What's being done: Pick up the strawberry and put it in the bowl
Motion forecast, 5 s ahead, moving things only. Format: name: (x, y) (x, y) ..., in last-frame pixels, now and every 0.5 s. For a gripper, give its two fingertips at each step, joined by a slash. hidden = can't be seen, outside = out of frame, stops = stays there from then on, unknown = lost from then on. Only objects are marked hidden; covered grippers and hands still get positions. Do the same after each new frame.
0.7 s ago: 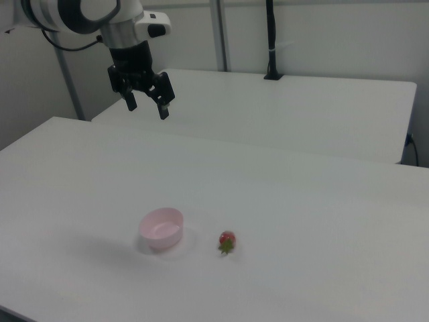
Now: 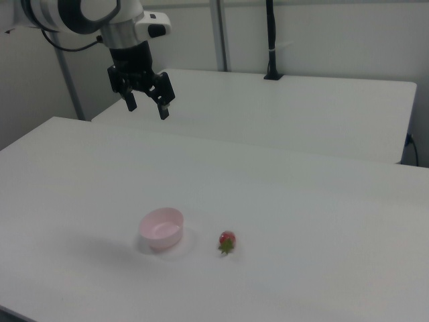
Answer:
red strawberry: (227, 241) (227, 241) (227, 241) (227, 241) (227, 241) (227, 241) (227, 241) (217, 230) (198, 223) (168, 221) (161, 222)
gripper: (164, 117)/(135, 110) (164, 117)/(135, 110) (173, 117)/(139, 114) (197, 154)/(160, 158) (241, 206)/(206, 207) (248, 239)/(216, 234) (240, 244)/(211, 237) (230, 241)/(217, 237) (197, 215)/(184, 212) (167, 219)/(154, 216) (169, 224)/(149, 219)

